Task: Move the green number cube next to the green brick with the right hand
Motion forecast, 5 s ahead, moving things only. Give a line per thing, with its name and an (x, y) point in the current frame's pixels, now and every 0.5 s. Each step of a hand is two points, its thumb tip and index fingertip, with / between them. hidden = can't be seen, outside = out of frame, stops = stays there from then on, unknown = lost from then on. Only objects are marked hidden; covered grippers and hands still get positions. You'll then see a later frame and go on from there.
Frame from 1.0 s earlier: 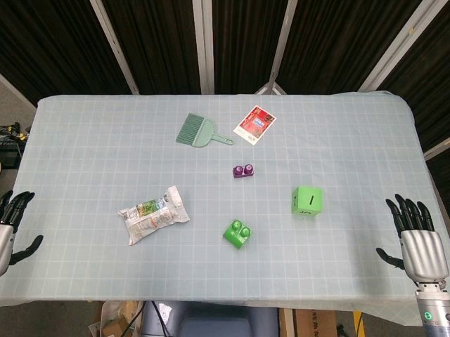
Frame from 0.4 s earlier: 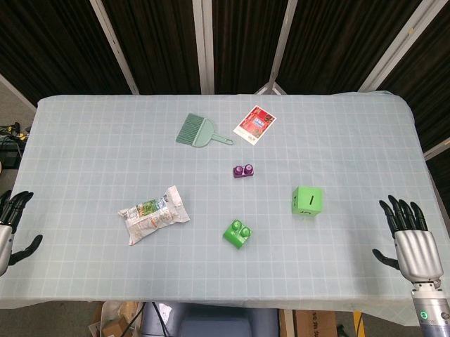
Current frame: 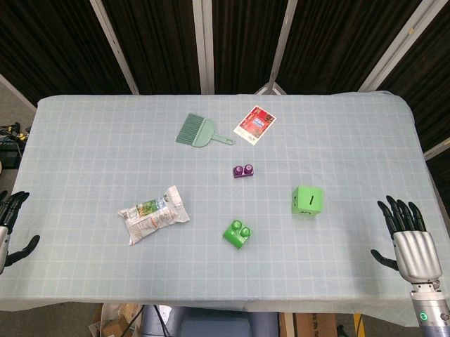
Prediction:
green number cube: (307, 201) (307, 201) (307, 201) (307, 201) (307, 201) (307, 201) (307, 201) (307, 201) (305, 200) (299, 201) (292, 200)
right robot hand: (372, 251)/(378, 201) (364, 246)/(368, 197) (356, 223)/(352, 183) (349, 214)/(336, 193) (339, 217)/(327, 195) (349, 216)/(340, 192) (347, 214)/(338, 192) (340, 214)/(330, 192) (330, 213)/(321, 192) (323, 213)/(314, 192) (314, 207)/(305, 187)

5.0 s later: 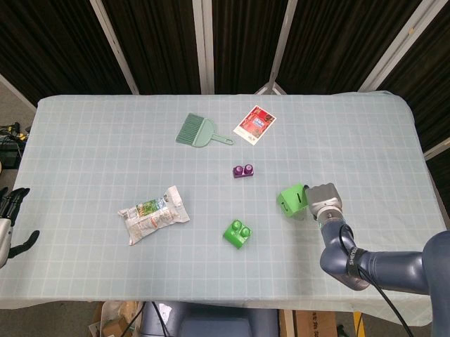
green number cube: (292, 200) (286, 201) (280, 204) (278, 212) (278, 222) hidden (285, 237) (292, 240) (297, 240) stops
right robot hand: (314, 207)/(305, 187) (298, 205)/(290, 186) (287, 206)/(278, 187) (280, 213)/(271, 196) (278, 222)/(268, 208) (275, 229)/(266, 217) (274, 241)/(263, 230) (278, 243)/(267, 234) (273, 238)/(262, 226) (261, 219)/(249, 190) (295, 195)/(290, 149)

